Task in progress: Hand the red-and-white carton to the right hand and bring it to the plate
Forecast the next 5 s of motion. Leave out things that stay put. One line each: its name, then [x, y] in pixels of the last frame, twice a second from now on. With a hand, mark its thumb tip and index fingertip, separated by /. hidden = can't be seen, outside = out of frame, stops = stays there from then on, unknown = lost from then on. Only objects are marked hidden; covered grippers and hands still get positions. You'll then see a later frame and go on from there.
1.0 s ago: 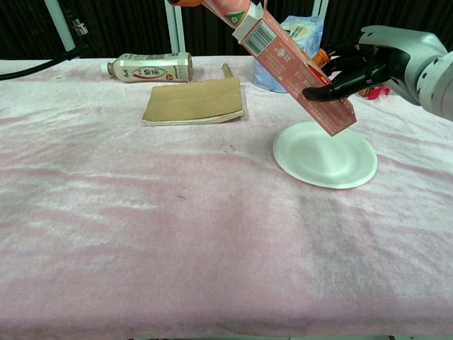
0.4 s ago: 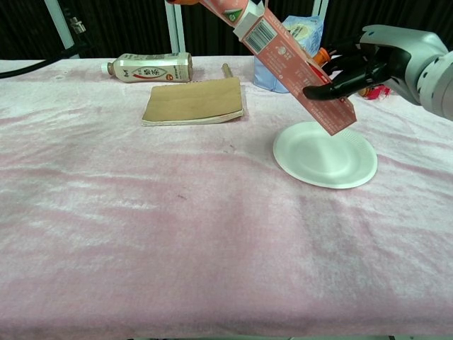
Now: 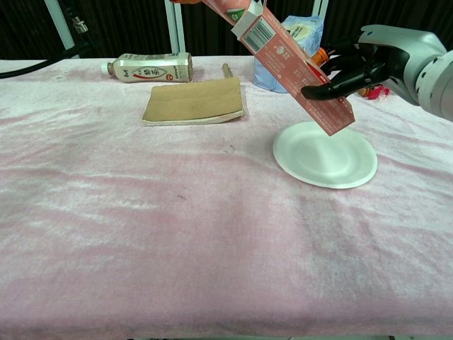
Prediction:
red-and-white toothpaste carton: [294, 72] [295, 70] [285, 52] [298, 46] [317, 32] [354, 10] [396, 0] [422, 0] [431, 0] [440, 0] [432, 0]
right robot hand: [302, 91]/[311, 61] [303, 89]/[311, 59] [291, 72]/[301, 40] [303, 65]/[313, 35] [319, 50]/[332, 22] [351, 17]/[369, 6] outside outside outside outside outside
left robot hand: [201, 0]/[216, 0] [208, 2]/[222, 0] outside [247, 5]/[251, 0] outside [62, 20]/[64, 0] outside outside outside outside outside

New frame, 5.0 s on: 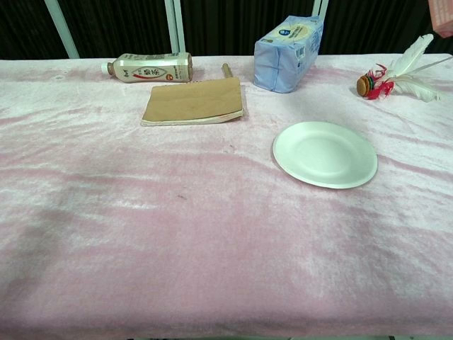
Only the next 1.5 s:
red-and-white toothpaste carton: [432, 0] [387, 74] [375, 126] [362, 146]
right robot hand: outside [388, 81]/[398, 51] [373, 133]/[378, 104] [361, 154]/[362, 124]

